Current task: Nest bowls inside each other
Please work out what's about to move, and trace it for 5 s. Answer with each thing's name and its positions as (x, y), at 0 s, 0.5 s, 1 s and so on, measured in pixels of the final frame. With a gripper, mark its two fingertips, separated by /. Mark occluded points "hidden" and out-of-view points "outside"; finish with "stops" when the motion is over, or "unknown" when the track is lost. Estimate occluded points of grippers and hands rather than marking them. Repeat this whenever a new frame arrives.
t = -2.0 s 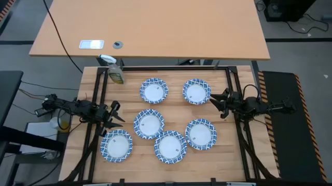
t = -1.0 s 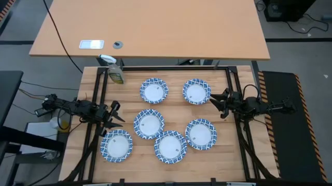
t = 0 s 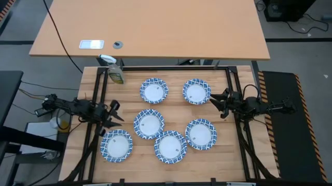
robot's left gripper: (123, 121)/(121, 125) (122, 119)/(120, 123) (124, 103)/(123, 107) (132, 105)/(132, 108) (137, 107)/(138, 110) (138, 105)/(140, 111) (138, 106)/(139, 111) (137, 107)/(138, 113) stops
robot's right gripper: (210, 99)/(210, 95) (216, 92)/(216, 88) (210, 95)/(211, 91) (200, 101)/(202, 96) (189, 102)/(191, 96) (180, 105)/(183, 95) (168, 107)/(169, 98) (162, 119)/(164, 111) (161, 119)/(165, 113) (156, 124)/(161, 118) (154, 123)/(158, 119)

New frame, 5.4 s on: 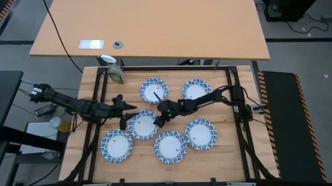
blue-rimmed white paper bowl: (144, 125) (144, 129) (145, 132) (145, 134) (147, 130) (153, 123) (157, 120) (157, 120) (156, 122) (154, 126) (144, 134)
blue-rimmed white paper bowl: (171, 147) (171, 147) (174, 148) (174, 148) (174, 148) (174, 148) (174, 148) (174, 149) (175, 150) stops
robot's left gripper: (137, 108)/(138, 114) (137, 108)/(138, 114) (136, 105)/(136, 111) (133, 100)/(133, 107) (132, 100)/(133, 107) (132, 101)/(133, 108) (132, 101)/(133, 108) (132, 100)/(133, 107) (132, 100)/(133, 107) (131, 99)/(132, 106) (128, 92)/(130, 98)
robot's right gripper: (154, 124)/(157, 121) (153, 124)/(155, 122) (150, 122)/(151, 121) (151, 120)/(151, 119) (156, 124)/(157, 122) (157, 122)/(160, 119) (161, 113)/(164, 108) (167, 116)/(169, 111) (166, 114)/(167, 113) (158, 116)/(159, 115) (146, 121)/(147, 119)

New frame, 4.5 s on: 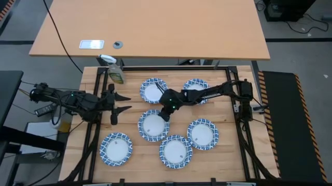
blue-rimmed white paper bowl: (154, 126) (144, 134) (130, 145) (125, 146) (121, 147) stops
robot's left gripper: (131, 99)/(132, 106) (128, 92)/(130, 98) (121, 85)/(123, 92) (119, 84)/(120, 91) (119, 84)/(121, 91) (120, 86)/(121, 93) (128, 95)/(129, 101) (130, 104)/(131, 110) (133, 105)/(135, 110) stops
robot's right gripper: (158, 116)/(159, 115) (146, 121)/(147, 119) (127, 132)/(127, 131) (118, 134)/(118, 133) (119, 134)/(120, 129) (133, 132)/(133, 124) (146, 116)/(147, 109) (157, 98)/(158, 92) (166, 94)/(169, 87) (167, 86)/(172, 83) (163, 87)/(169, 84)

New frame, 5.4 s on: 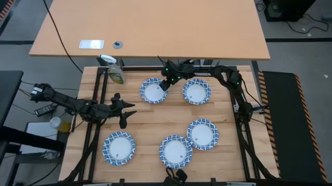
blue-rimmed white paper bowl: (154, 90) (157, 95) (157, 104) (158, 103) (158, 102) (158, 102) (158, 106) (154, 112) (144, 122) (130, 134) (123, 143)
robot's left gripper: (135, 105)/(137, 111) (134, 105)/(135, 111) (133, 102)/(133, 108) (132, 102)/(133, 109) (132, 102)/(133, 109) (132, 101)/(134, 107) (132, 101)/(133, 107) (132, 101)/(133, 107) (130, 98)/(131, 105) (124, 91)/(125, 98) (126, 90)/(127, 97)
robot's right gripper: (163, 86)/(166, 83) (163, 88)/(165, 87) (160, 95)/(161, 94) (159, 90)/(160, 89) (163, 90)/(164, 88) (165, 96)/(169, 89) (165, 101)/(167, 97) (160, 106)/(161, 105) (152, 112)/(152, 111) (136, 125)/(137, 124) (130, 132)/(130, 131)

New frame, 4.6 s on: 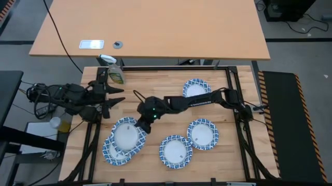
blue-rimmed white paper bowl: (128, 136) (121, 145) (121, 146) (123, 147) (123, 149) (123, 149) (123, 149) (122, 150) stops
robot's left gripper: (124, 91)/(125, 98) (126, 90)/(127, 97) (126, 91)/(127, 97) (126, 91)/(127, 98) (126, 94)/(127, 101) (131, 129)/(130, 136) (131, 129)/(131, 136) (129, 128)/(129, 134) (128, 138)/(127, 145) (132, 138)/(131, 146) (129, 132)/(128, 140)
robot's right gripper: (135, 126)/(135, 125) (128, 134)/(128, 133) (126, 135)/(126, 132) (126, 138)/(127, 130) (133, 129)/(135, 122) (153, 128)/(153, 119) (165, 119)/(167, 111) (170, 121)/(172, 113) (171, 124)/(172, 115) (175, 135)/(175, 127) (175, 140)/(174, 132)

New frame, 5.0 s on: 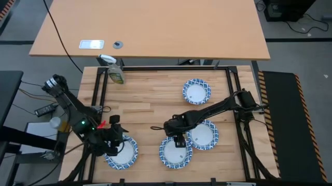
blue-rimmed white paper bowl: (176, 151) (175, 150) (168, 149) (159, 148) (143, 147) (129, 151) (121, 153) stops
robot's left gripper: (129, 132)/(128, 140) (128, 129)/(128, 137) (127, 128)/(126, 136) (124, 125)/(123, 133) (123, 115)/(123, 123) (121, 111)/(121, 119) (121, 111)/(121, 119) (124, 116)/(124, 124) (130, 130)/(129, 137) (138, 121)/(137, 128) (140, 115)/(140, 122)
robot's right gripper: (175, 140)/(174, 132) (175, 140)/(174, 135) (169, 139)/(169, 137) (162, 138)/(162, 137) (143, 138)/(144, 136) (123, 140)/(123, 139) (122, 136)/(122, 131) (134, 122)/(135, 115) (160, 113)/(161, 107) (186, 105)/(189, 99) (191, 106)/(195, 98)

